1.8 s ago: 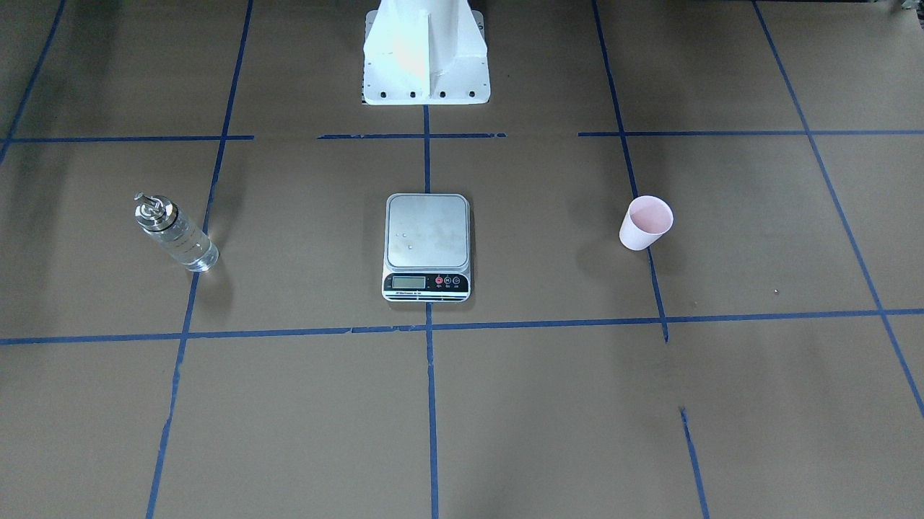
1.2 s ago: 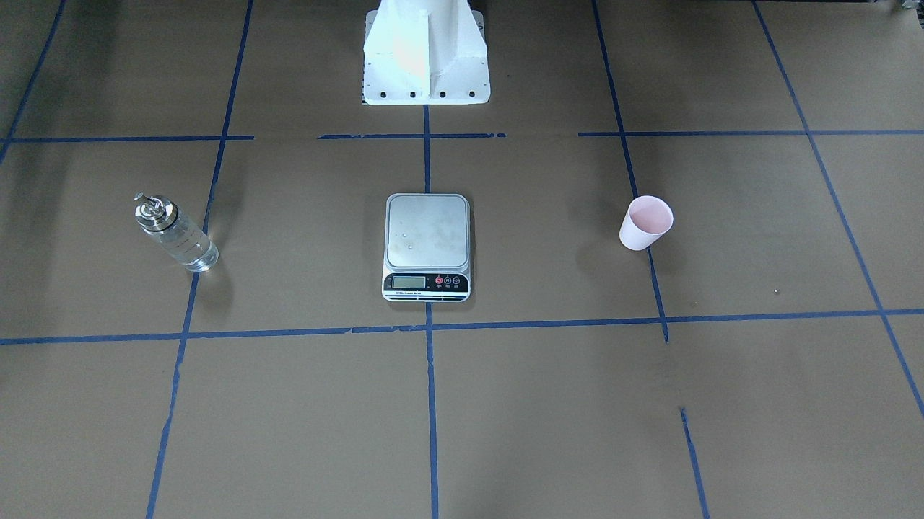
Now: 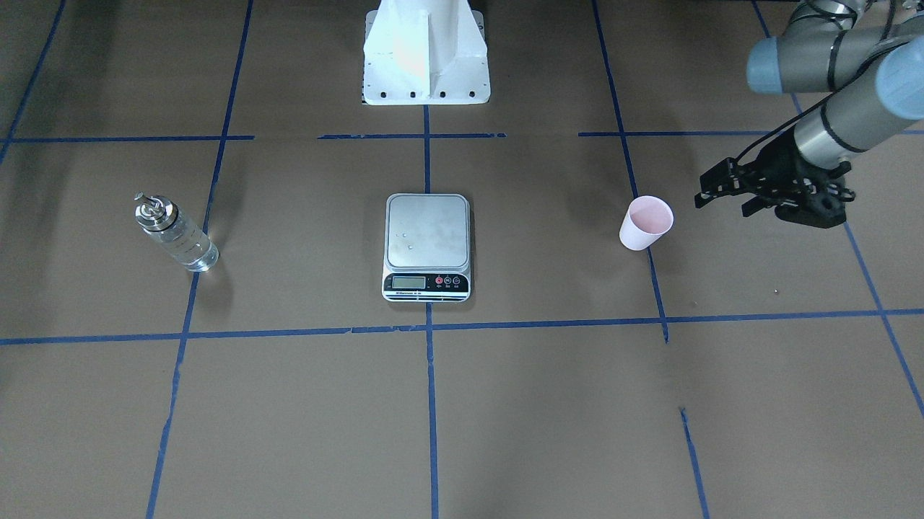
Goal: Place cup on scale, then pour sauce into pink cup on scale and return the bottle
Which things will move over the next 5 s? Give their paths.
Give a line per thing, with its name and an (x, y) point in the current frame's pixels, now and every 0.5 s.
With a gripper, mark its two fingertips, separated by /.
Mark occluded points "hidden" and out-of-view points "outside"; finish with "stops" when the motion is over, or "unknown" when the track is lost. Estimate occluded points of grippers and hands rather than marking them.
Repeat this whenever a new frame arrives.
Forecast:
pink cup: (645, 223) (645, 223) (645, 223) (624, 221) (544, 211) (473, 205) (437, 206) (431, 214) stops
robot's left gripper: (743, 211)/(699, 202) (700, 213)/(660, 206) (684, 220)/(652, 214) (658, 221)/(657, 221) (577, 207)/(575, 207) (476, 191)/(475, 191) (454, 195)/(452, 195) (450, 204)/(449, 204) (452, 210)/(443, 209) (471, 200)/(433, 195) (507, 200)/(468, 195)
robot's right gripper: outside outside outside outside outside outside outside outside outside (68, 183)/(13, 190) (151, 155)/(96, 162)

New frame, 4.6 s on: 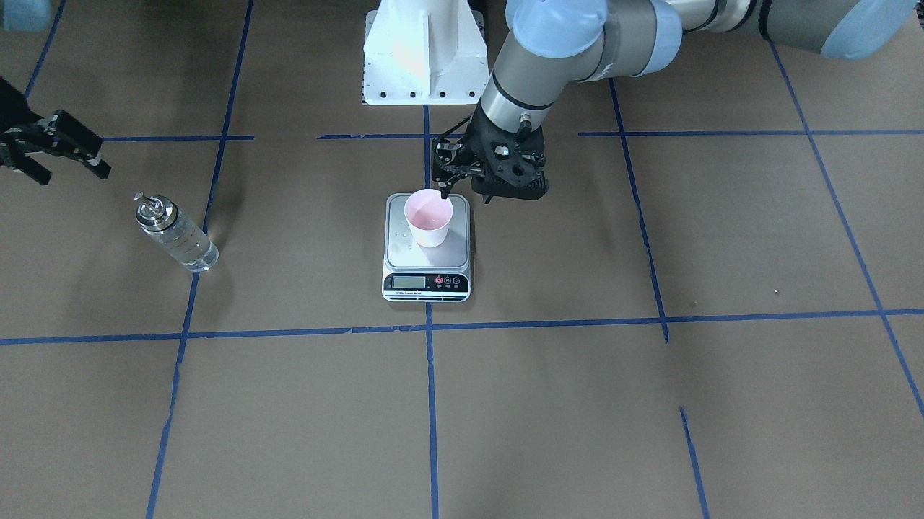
robot's left gripper: (482, 197)/(444, 192) (523, 206)/(484, 202) (611, 225)/(570, 219) (634, 230)/(592, 223) stops
robot's right gripper: (104, 173)/(49, 180) (170, 155)/(114, 161) (210, 175)/(155, 174) (217, 189)/(160, 187) (206, 200)/(151, 199) (223, 207)/(169, 207) (218, 214)/(168, 213) (216, 218)/(167, 216) (213, 223)/(160, 220) (205, 235)/(150, 230) (214, 245)/(159, 240)

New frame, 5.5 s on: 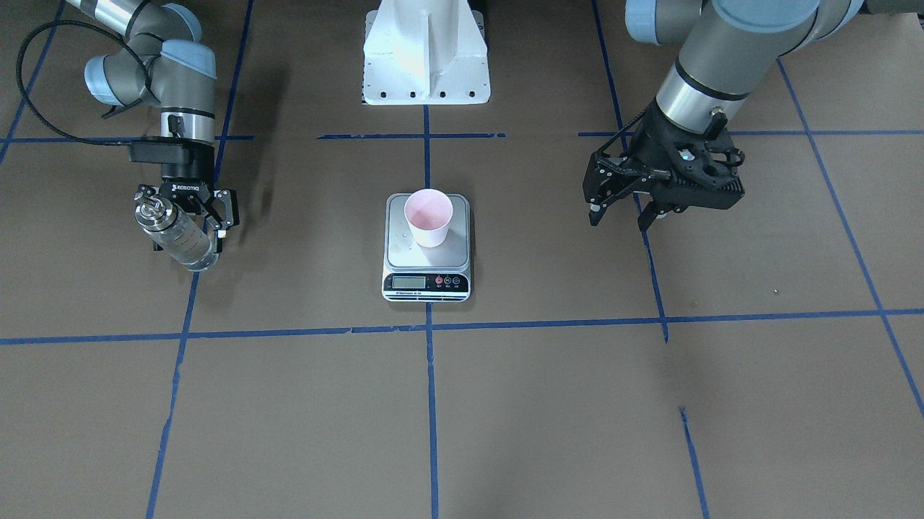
clear glass bottle with metal spout: (178, 235) (182, 235) (182, 234) (205, 222) (230, 212) (264, 209) (298, 207) (320, 206) (324, 205) stops
robot's left gripper: (639, 225)/(594, 220) (638, 224)/(593, 218) (637, 223)/(592, 218) (637, 223)/(592, 218) (638, 223)/(594, 218) (655, 218)/(609, 211) (700, 217)/(654, 209) (740, 221)/(693, 211) (752, 223)/(704, 213) stops
robot's right gripper: (215, 252)/(161, 249) (217, 256)/(167, 256) (210, 257)/(171, 257) (222, 246)/(180, 249) (259, 238)/(216, 243) (277, 241)/(236, 243) (309, 237)/(274, 235) (318, 227)/(289, 224) (314, 226)/(291, 221) (314, 227)/(295, 221) (315, 228)/(299, 222)

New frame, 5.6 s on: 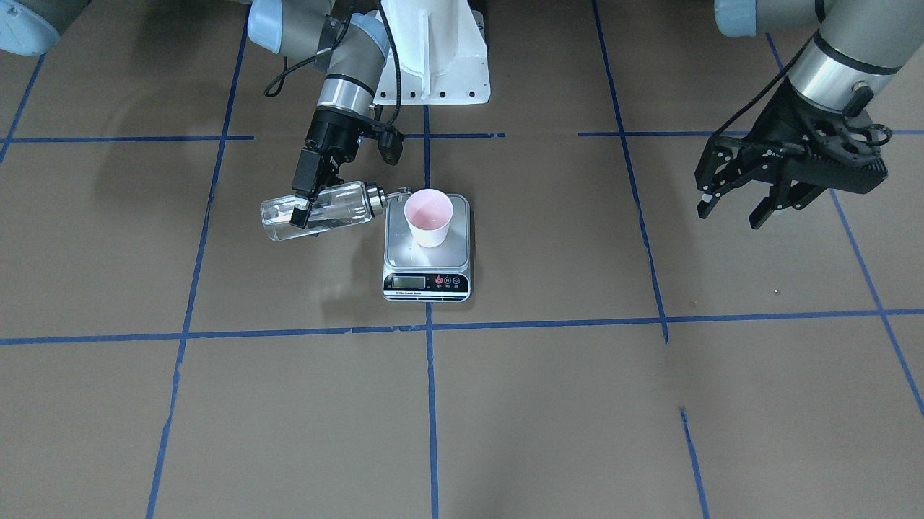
clear glass bottle with metal spout: (329, 211) (331, 211) (332, 212) (330, 212) (318, 213) (288, 219) (257, 224) (232, 229) (216, 233) (199, 237) (190, 240)
robot's left gripper: (750, 223)/(702, 213) (750, 223)/(702, 212) (751, 220)/(703, 211) (750, 220)/(702, 210) (750, 220)/(702, 210) (749, 220)/(701, 210) (749, 220)/(701, 210) (750, 215)/(702, 206) (751, 207)/(702, 197) stops
robot's right gripper: (311, 232)/(299, 225) (312, 234)/(304, 225) (312, 234)/(306, 225) (314, 238)/(298, 228) (313, 241)/(284, 232) (305, 243)/(267, 239) (273, 255)/(232, 253) (229, 257)/(191, 256) (216, 261)/(180, 258) (218, 267)/(182, 264) (225, 262)/(174, 259)

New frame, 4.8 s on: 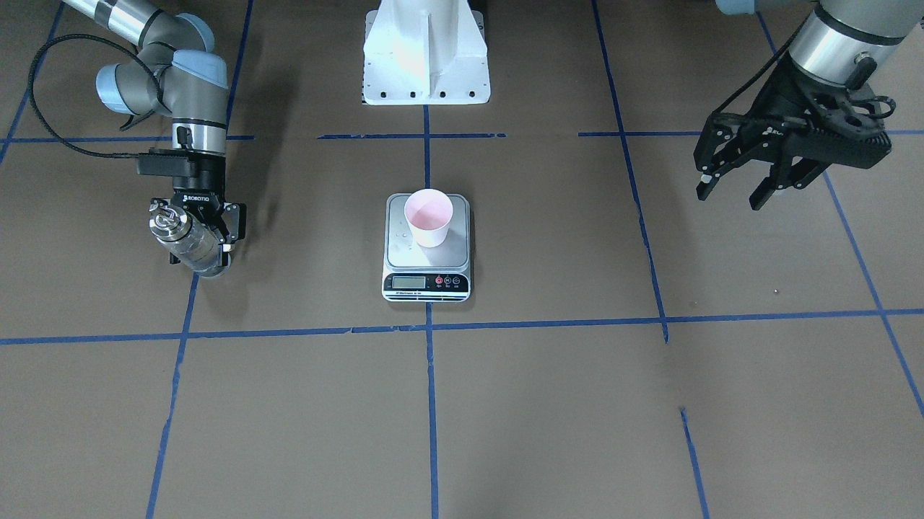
robot's left gripper: (751, 204)/(702, 195) (750, 204)/(701, 195) (750, 205)/(701, 195) (750, 206)/(702, 196) (763, 216)/(714, 205) (778, 220)/(729, 209) (913, 252)/(859, 236) outside outside outside outside
robot's right gripper: (222, 265)/(179, 262) (229, 257)/(177, 254) (220, 228)/(168, 228) (206, 207)/(153, 208) (163, 196)/(109, 198) (90, 213)/(29, 217) outside outside outside outside outside

